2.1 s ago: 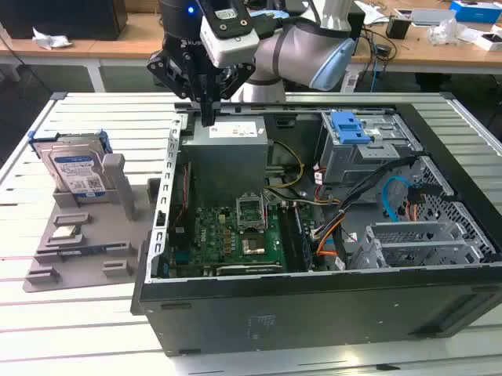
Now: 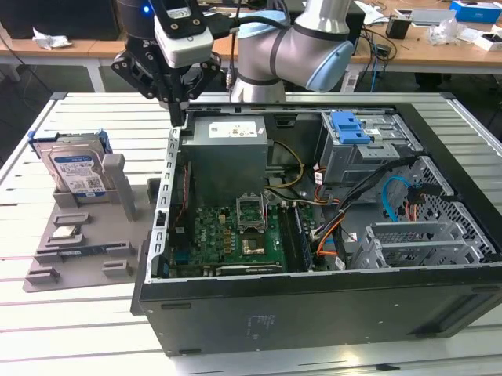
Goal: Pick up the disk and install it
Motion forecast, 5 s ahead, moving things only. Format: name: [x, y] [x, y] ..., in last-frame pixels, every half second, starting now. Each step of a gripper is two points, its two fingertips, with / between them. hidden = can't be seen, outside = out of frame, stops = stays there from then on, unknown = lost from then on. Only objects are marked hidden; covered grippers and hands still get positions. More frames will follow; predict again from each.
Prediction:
gripper: [177, 120]/[176, 120] [170, 120]/[170, 120] [164, 120]/[163, 120] [158, 120]/[157, 120] [152, 120]/[152, 120] [144, 120]/[143, 120] [138, 120]/[138, 120] [131, 120]/[130, 120] [126, 120]/[126, 120] [119, 121]/[119, 121] [113, 121]/[113, 121]

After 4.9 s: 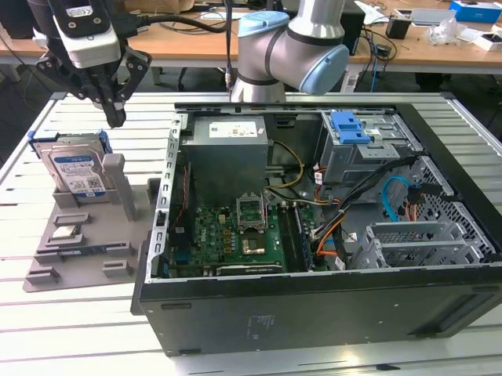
gripper: [114, 121]/[114, 121] [107, 121]/[107, 121] [101, 121]/[100, 121] [96, 121]/[96, 121] [90, 121]/[90, 121] [82, 121]/[82, 121] [72, 121]/[71, 121] [64, 121]/[64, 121] [56, 121]/[56, 121] [49, 122]/[48, 122] [40, 122]/[40, 122]

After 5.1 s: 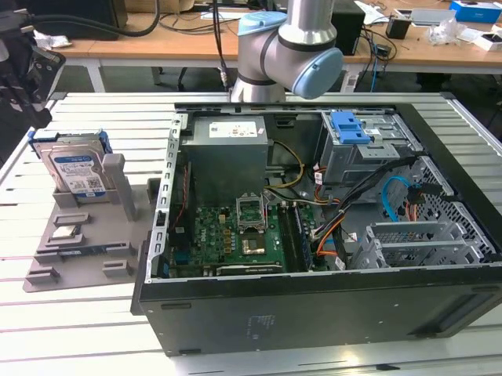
gripper: [39, 122]/[38, 122] [32, 122]/[32, 122] [26, 122]/[26, 122] [19, 122]/[19, 122] [12, 122]/[11, 122] [6, 122]/[6, 122] [1, 122]/[1, 122] stops

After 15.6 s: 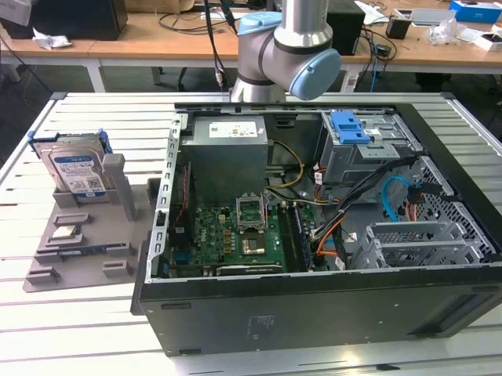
gripper: outside outside outside outside outside outside outside outside outside outside [3, 108]/outside

